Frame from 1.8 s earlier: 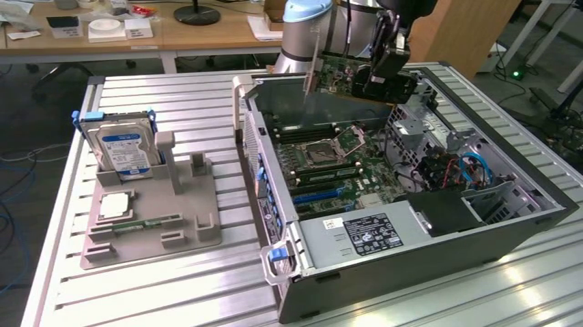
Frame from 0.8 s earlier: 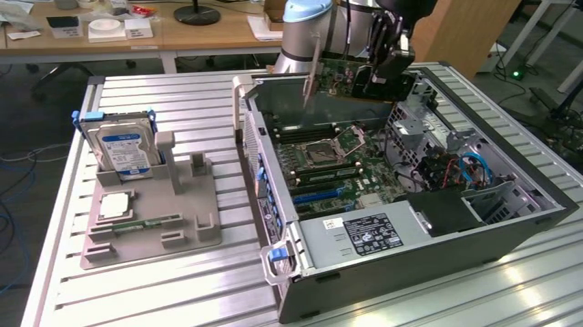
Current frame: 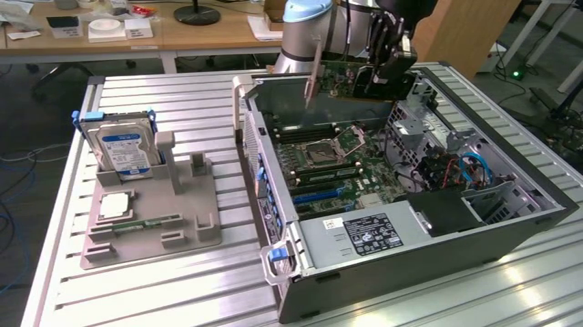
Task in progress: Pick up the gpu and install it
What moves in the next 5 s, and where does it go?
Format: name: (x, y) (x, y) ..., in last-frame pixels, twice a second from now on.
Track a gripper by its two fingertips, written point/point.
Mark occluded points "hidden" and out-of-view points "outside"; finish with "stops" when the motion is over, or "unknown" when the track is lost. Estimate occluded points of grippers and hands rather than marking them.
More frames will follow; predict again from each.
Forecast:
graphics card: (359, 81) (359, 81) (358, 82) (358, 83) (358, 83) (359, 87) (360, 91) (360, 92) stops
gripper: (368, 85)/(371, 92) (369, 86)/(372, 93) (368, 85)/(372, 92) (367, 84)/(370, 91) (366, 85)/(370, 92) (367, 88)/(371, 96) (367, 93)/(372, 101) (367, 97)/(372, 104) stops

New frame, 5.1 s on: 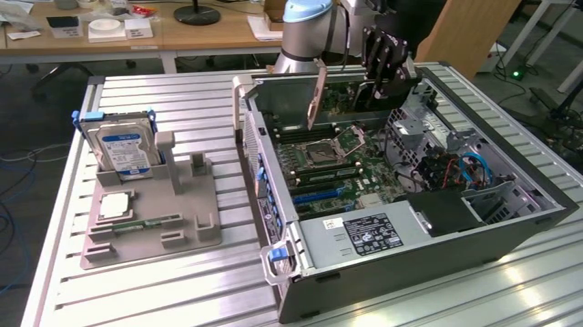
graphics card: (361, 96) (361, 96) (359, 97) (358, 98) (358, 100) (356, 104) (354, 106) (353, 109) (352, 113) (350, 117) (350, 119)
gripper: (367, 98)/(371, 106) (367, 98)/(371, 106) (367, 98)/(371, 106) (365, 99)/(369, 107) (365, 101)/(370, 109) (364, 105)/(369, 113) (363, 109)/(367, 116) (361, 110)/(365, 118) (358, 112)/(362, 120) (359, 117)/(363, 125) (359, 120)/(364, 129)

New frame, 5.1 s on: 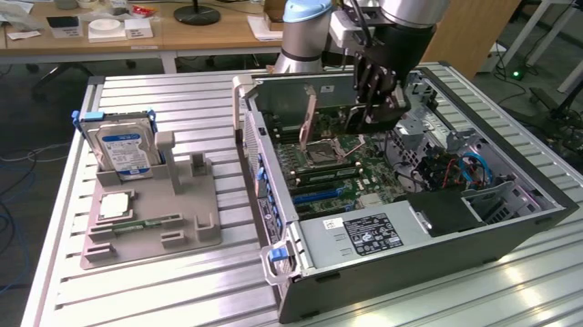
graphics card: (350, 120) (349, 122) (349, 125) (349, 127) (349, 130) (349, 133) (349, 136) (348, 138) (347, 141) stops
gripper: (359, 121)/(363, 129) (358, 123)/(362, 131) (358, 126)/(362, 134) (358, 127)/(362, 135) (357, 128)/(361, 136) (358, 131)/(362, 140) (359, 135)/(363, 143) (360, 138)/(364, 147) (359, 141)/(364, 150) (358, 145)/(362, 154) (358, 146)/(362, 154)

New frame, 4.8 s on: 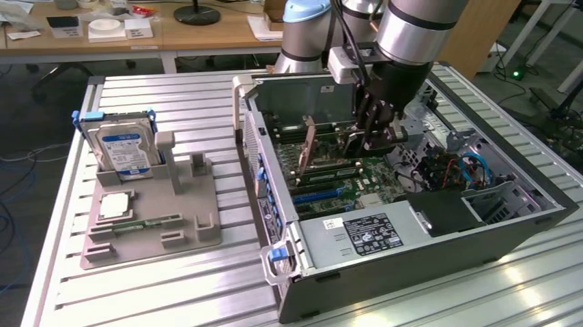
graphics card: (345, 145) (345, 145) (345, 145) (344, 146) (343, 146) (340, 149) (337, 152) (334, 155) (332, 158) (329, 161) (327, 164)
gripper: (358, 146)/(362, 154) (357, 146)/(361, 154) (357, 146)/(361, 154) (357, 146)/(361, 154) (357, 146)/(361, 155) (355, 149)/(359, 157) (350, 150)/(354, 159) (348, 154)/(352, 163) (347, 157)/(350, 165) (343, 159)/(347, 168) (342, 163)/(345, 171)

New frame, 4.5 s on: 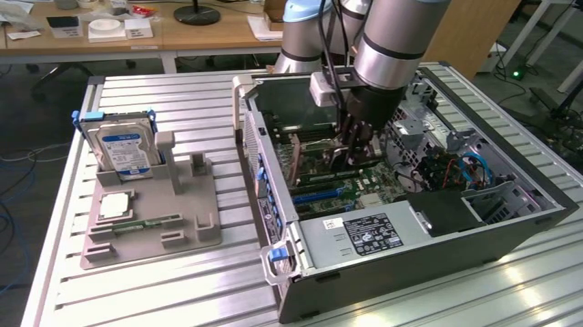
graphics card: (329, 161) (327, 164) (325, 167) (323, 170) (321, 173) (321, 175) (320, 177) (319, 180) stops
gripper: (343, 159)/(347, 168) (342, 163)/(345, 171) (338, 166)/(341, 175) (334, 171)/(338, 179) (332, 174)/(335, 182) (331, 176)/(334, 185) (329, 178)/(332, 186) (328, 180)/(331, 188) stops

